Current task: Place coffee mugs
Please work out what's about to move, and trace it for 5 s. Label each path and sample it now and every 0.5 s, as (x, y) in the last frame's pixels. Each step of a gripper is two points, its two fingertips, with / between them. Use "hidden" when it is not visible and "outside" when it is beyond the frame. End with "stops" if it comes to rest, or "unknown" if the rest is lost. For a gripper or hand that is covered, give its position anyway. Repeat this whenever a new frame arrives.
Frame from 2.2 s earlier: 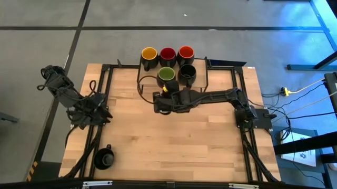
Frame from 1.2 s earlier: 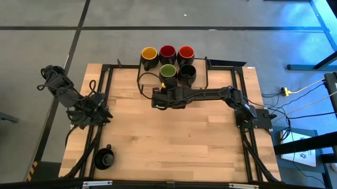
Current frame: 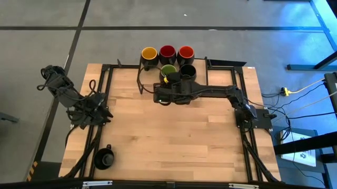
black mug with dark interior: (104, 159) (104, 159) (104, 159) (104, 159) (104, 159) (104, 159) (104, 159) (115, 154) (129, 147) (134, 147) (132, 148)
robot's left gripper: (113, 118)/(112, 122) (114, 118)/(112, 121) (116, 132)/(115, 136) (104, 153)/(103, 157) (105, 146)/(105, 150) (107, 149)/(106, 153) (108, 151)/(108, 151) (119, 148)/(119, 148) (129, 138)/(129, 138) (132, 138)/(132, 138) (131, 138)/(131, 140)
robot's right gripper: (164, 81)/(172, 81) (150, 107)/(157, 104) (147, 151)/(152, 145) (156, 171)/(160, 164) stops

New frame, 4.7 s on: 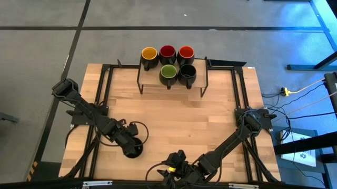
robot's left gripper: (131, 139)/(132, 139) (130, 138)/(131, 142) (129, 136)/(130, 139) (116, 146)/(115, 150) (105, 154)/(104, 158) (117, 152)/(116, 155) (124, 150)/(124, 154) (124, 146)/(123, 150) (125, 140)/(125, 144) (122, 142)/(122, 146) (125, 149)/(125, 153)
robot's right gripper: (157, 170)/(162, 163) (157, 170)/(162, 163) (157, 170)/(162, 163) (155, 164)/(160, 158) (149, 151)/(154, 146) (148, 144)/(150, 143) (145, 145)/(145, 145) (145, 147)/(145, 147) (144, 150)/(144, 150) (145, 153)/(145, 153) (144, 143)/(144, 143)

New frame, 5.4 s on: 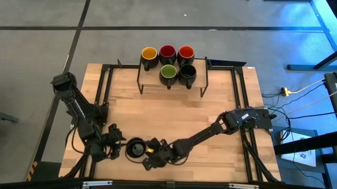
black mug with dark interior: (136, 148) (136, 147) (136, 147) (136, 147) (135, 146) (133, 145) (132, 143) (136, 133) (142, 104) (147, 82) (149, 76)
robot's left gripper: (126, 141)/(127, 145) (124, 141)/(124, 145) (119, 146)/(119, 149) (119, 147)/(118, 150) (119, 147)/(118, 150) (120, 146)/(119, 149) (122, 144)/(121, 148) (112, 148)/(111, 151) (110, 143)/(109, 146) stops
robot's right gripper: (146, 151)/(146, 151) (150, 151)/(150, 151) (152, 152)/(155, 148) (150, 150)/(152, 141) (147, 149)/(148, 142) (142, 152)/(143, 147) (143, 151)/(143, 149) (146, 142)/(147, 141) (148, 117)/(149, 116) (149, 94)/(151, 94) (151, 87)/(153, 87)

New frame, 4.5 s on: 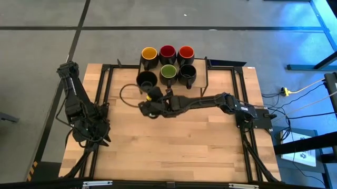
black mug with dark interior: (147, 82) (149, 76) stops
robot's left gripper: (110, 142)/(109, 146) (111, 142)/(110, 145) (112, 141)/(111, 144) (112, 141)/(111, 144) (112, 141)/(110, 145) (112, 141)/(110, 145) (115, 137)/(113, 140) (118, 126)/(116, 129) (119, 121)/(118, 125) (121, 113)/(120, 116) (117, 109)/(116, 112)
robot's right gripper: (149, 94)/(151, 94) (151, 87)/(153, 87) (152, 87)/(153, 86) (150, 84)/(153, 84) (147, 87)/(154, 85) (148, 89)/(154, 87) (160, 100)/(165, 96) (177, 100)/(177, 100) (187, 110)/(187, 110) (198, 113)/(198, 113) (204, 113)/(204, 113)

